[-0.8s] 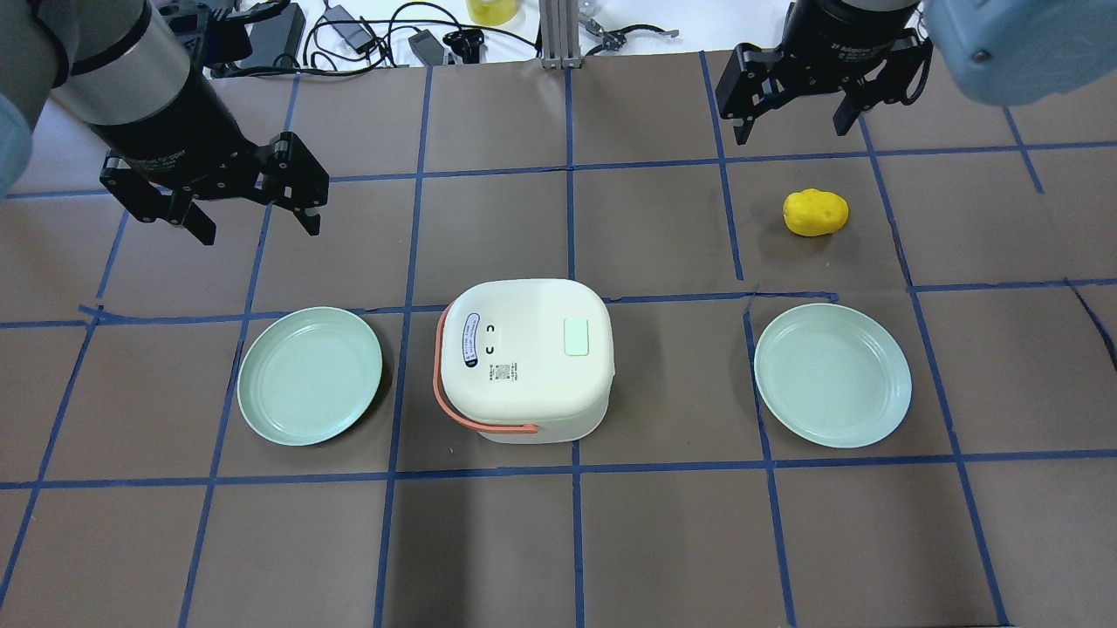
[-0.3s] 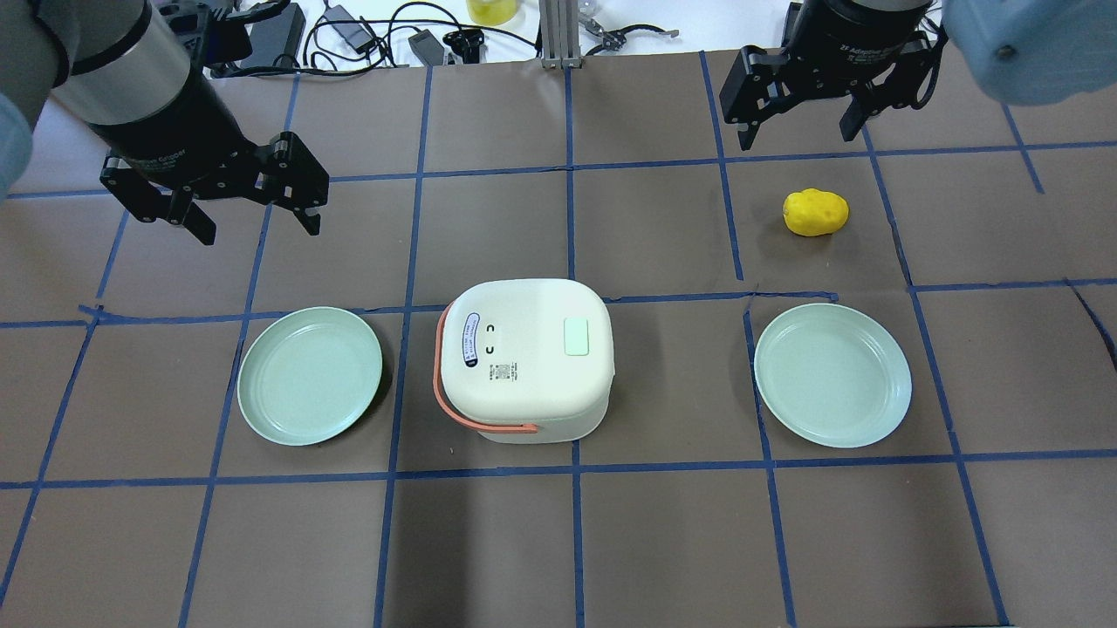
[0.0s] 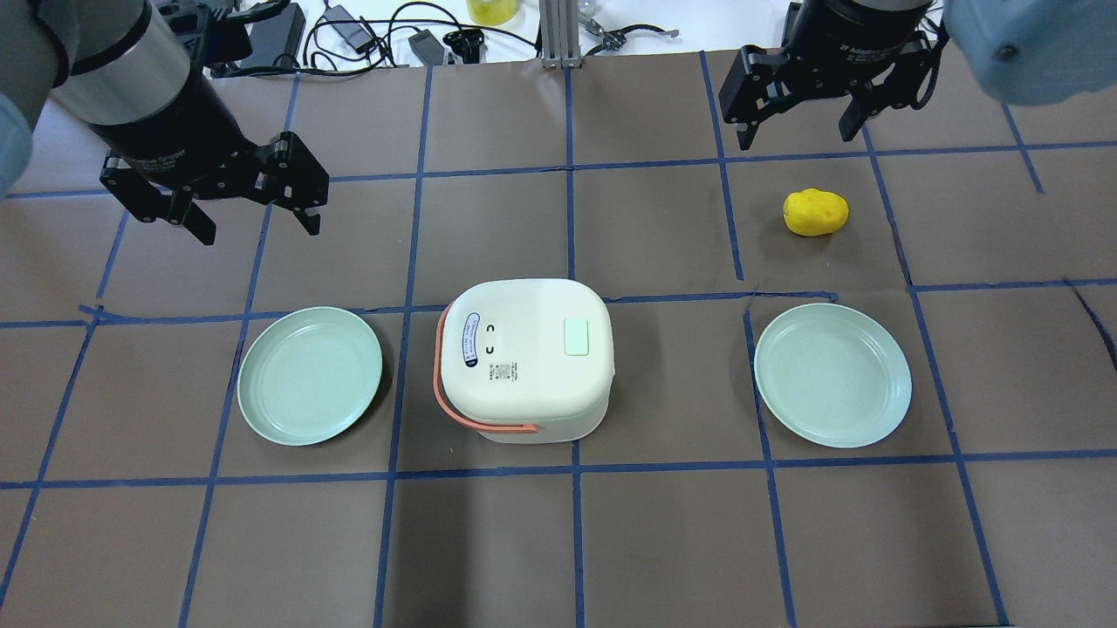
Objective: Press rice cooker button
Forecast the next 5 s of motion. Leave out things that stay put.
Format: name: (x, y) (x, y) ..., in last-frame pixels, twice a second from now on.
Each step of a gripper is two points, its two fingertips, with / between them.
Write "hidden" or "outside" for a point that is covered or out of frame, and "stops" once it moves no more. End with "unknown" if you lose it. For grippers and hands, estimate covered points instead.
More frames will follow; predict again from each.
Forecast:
white rice cooker lid: (527, 349) (527, 349) (527, 349) (527, 349) (527, 349) (527, 349) (527, 349) (527, 349) (511, 343) (479, 332) (447, 320)
robot's right gripper: (747, 139)/(841, 132) (745, 139)/(837, 132) (744, 141)/(829, 135) (724, 173)/(742, 173) (649, 257)/(654, 257) (598, 298)/(603, 298) (584, 319)/(589, 319) (583, 328)/(588, 328) (578, 303)/(599, 303) (602, 227)/(686, 226) (710, 139)/(808, 136)

